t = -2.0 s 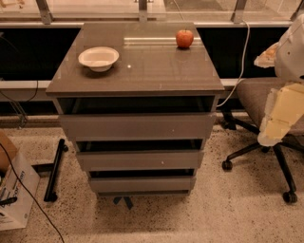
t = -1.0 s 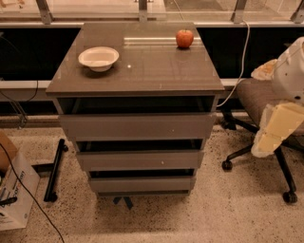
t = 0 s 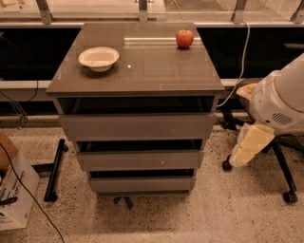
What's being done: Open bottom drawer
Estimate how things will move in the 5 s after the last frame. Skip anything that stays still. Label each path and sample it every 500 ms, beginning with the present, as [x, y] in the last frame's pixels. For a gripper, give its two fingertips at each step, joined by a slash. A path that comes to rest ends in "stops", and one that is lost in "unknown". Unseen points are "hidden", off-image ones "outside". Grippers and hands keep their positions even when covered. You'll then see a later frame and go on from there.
white gripper with yellow fingers: [237, 92]/[235, 163] [220, 100]/[217, 163] [209, 108]/[205, 164] [204, 117]/[198, 170] [203, 128]/[192, 179] [202, 142]/[191, 190] [199, 152]/[191, 196] [192, 155]/[185, 200] [185, 159]/[179, 203] [183, 166]/[178, 207] [182, 169]/[177, 209]

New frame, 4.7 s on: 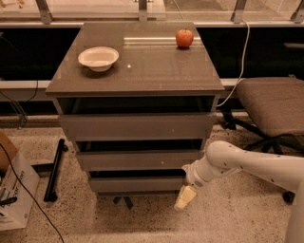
white gripper with yellow fingers: [182, 168]/[178, 208] [182, 170]/[177, 209] [181, 172]/[176, 209] [180, 174]/[173, 209] [180, 176]/[172, 208] [180, 177]/[172, 207] [181, 176]/[172, 203] [181, 175]/[173, 200] [180, 172]/[171, 196] [178, 174]/[170, 195] [174, 181]/[169, 198]

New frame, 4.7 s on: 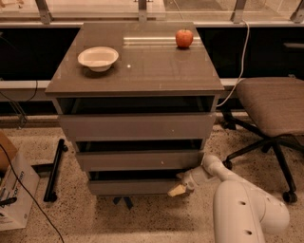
grey bottom drawer: [142, 185] [142, 189] [142, 193] [142, 195] [143, 192] stops
white gripper with yellow fingers: [177, 175]/[170, 194] [173, 184]/[169, 201] [169, 194]/[168, 207] [166, 198]/[167, 212] [168, 194]/[168, 212] [168, 194]/[167, 208] [169, 197]/[168, 209] [171, 201]/[169, 214] [176, 195]/[171, 217] [179, 186]/[172, 217] [173, 188]/[169, 218]

